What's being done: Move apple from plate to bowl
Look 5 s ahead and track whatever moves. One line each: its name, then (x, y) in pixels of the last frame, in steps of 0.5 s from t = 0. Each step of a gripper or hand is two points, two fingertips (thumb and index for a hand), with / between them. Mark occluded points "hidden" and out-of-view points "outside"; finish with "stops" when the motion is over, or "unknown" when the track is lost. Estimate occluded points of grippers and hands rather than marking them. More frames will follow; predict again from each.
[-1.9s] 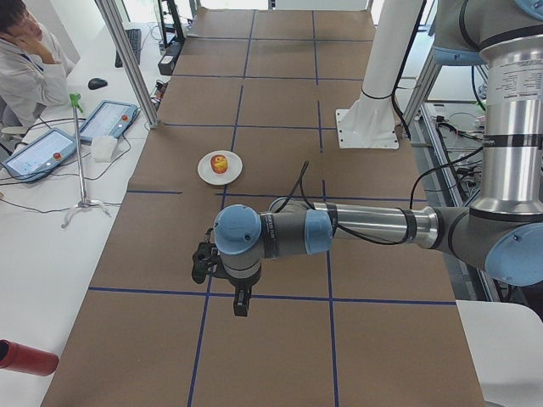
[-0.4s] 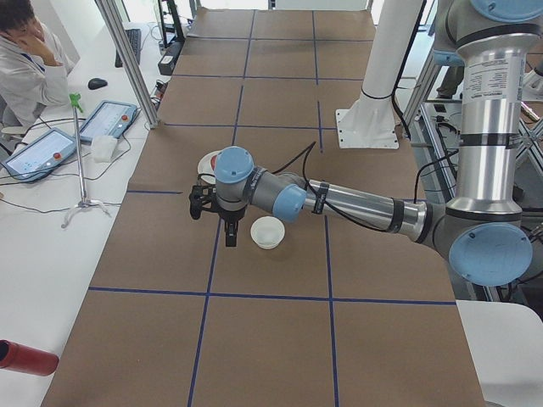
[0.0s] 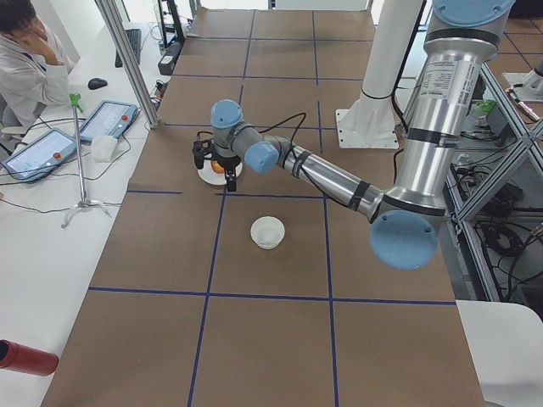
red-yellow apple: (219, 164) (219, 164) (219, 164) (219, 164) (219, 164) (219, 164) (219, 160) (218, 156) (225, 161) (249, 190) (269, 215)
robot gripper: (232, 191)/(232, 183) (237, 170)/(235, 163) (231, 167)/(229, 160) (223, 166)/(222, 159) (220, 167)/(219, 160) (218, 169)/(217, 162) (219, 166)/(218, 158) (219, 161)/(218, 154) (227, 167)/(227, 160) (251, 198)/(252, 190) (272, 225)/(275, 217)

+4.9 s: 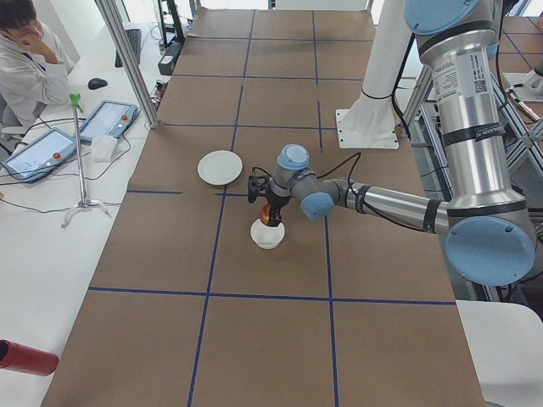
red-yellow apple: (269, 215) (268, 219) (266, 224) (265, 229) (265, 231) (265, 232) hidden hidden hidden (266, 233) hidden
robot gripper: (272, 225)/(275, 216) (271, 229)/(273, 220) (270, 234)/(271, 225) (268, 238)/(269, 229) (268, 239)/(269, 229) (267, 239)/(270, 229) (258, 263)/(261, 252) (240, 310)/(244, 298) (230, 318)/(233, 305) (229, 308)/(232, 296) (233, 310)/(238, 298)
seated person's hand: (24, 42)/(17, 36) (24, 42)/(18, 36) (24, 42)/(19, 37) (25, 42)/(20, 37) (25, 42)/(20, 37) (25, 42)/(19, 36) (29, 39)/(26, 32) (38, 34)/(39, 26) stops

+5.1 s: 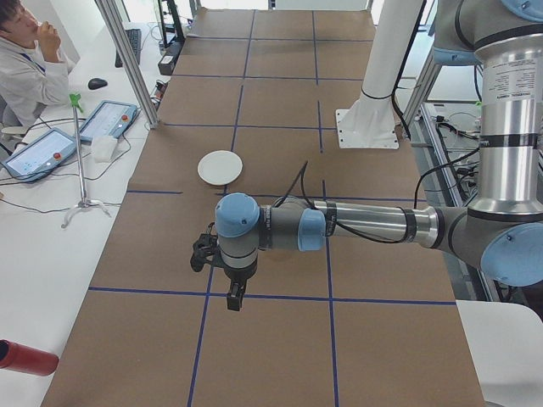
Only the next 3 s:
robot gripper: (233, 310)/(238, 298) (239, 309)/(242, 298) (244, 309)/(246, 297) (245, 309)/(247, 297) stops
seated person's hand: (40, 31)/(42, 24) (41, 32)/(44, 24) (42, 33)/(46, 23) (44, 31)/(49, 15) (37, 30)/(32, 14) (42, 34)/(40, 24) (49, 39)/(52, 35)

